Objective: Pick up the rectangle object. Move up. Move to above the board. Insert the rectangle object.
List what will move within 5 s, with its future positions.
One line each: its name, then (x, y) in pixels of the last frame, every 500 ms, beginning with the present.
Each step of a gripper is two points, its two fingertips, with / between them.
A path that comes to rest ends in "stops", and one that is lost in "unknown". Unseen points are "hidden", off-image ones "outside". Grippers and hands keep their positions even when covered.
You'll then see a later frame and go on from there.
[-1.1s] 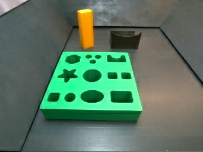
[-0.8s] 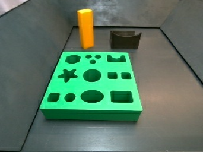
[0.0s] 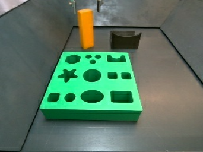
orange rectangular block: (86, 29) (86, 29) (86, 29) (87, 29) (89, 28) (89, 23) (87, 15) (86, 8) (90, 2) (98, 0) (108, 11)
gripper: (98, 12)/(77, 13) (95, 16)/(76, 19) (90, 18)/(82, 19) (91, 17)/(83, 19) (93, 17)/(85, 18) (93, 8)/(84, 9) outside outside outside outside outside

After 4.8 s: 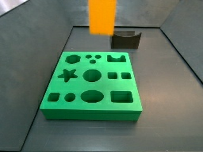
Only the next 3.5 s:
orange rectangular block: (102, 0) (117, 27) (130, 48) (133, 59) (132, 66) (130, 69) (128, 71) (126, 73)
gripper: outside outside (150, 25)/(128, 25) (145, 43)/(125, 43) (145, 48)/(124, 49) (143, 50)/(123, 50) (141, 52)/(121, 52) (136, 64)/(117, 63)

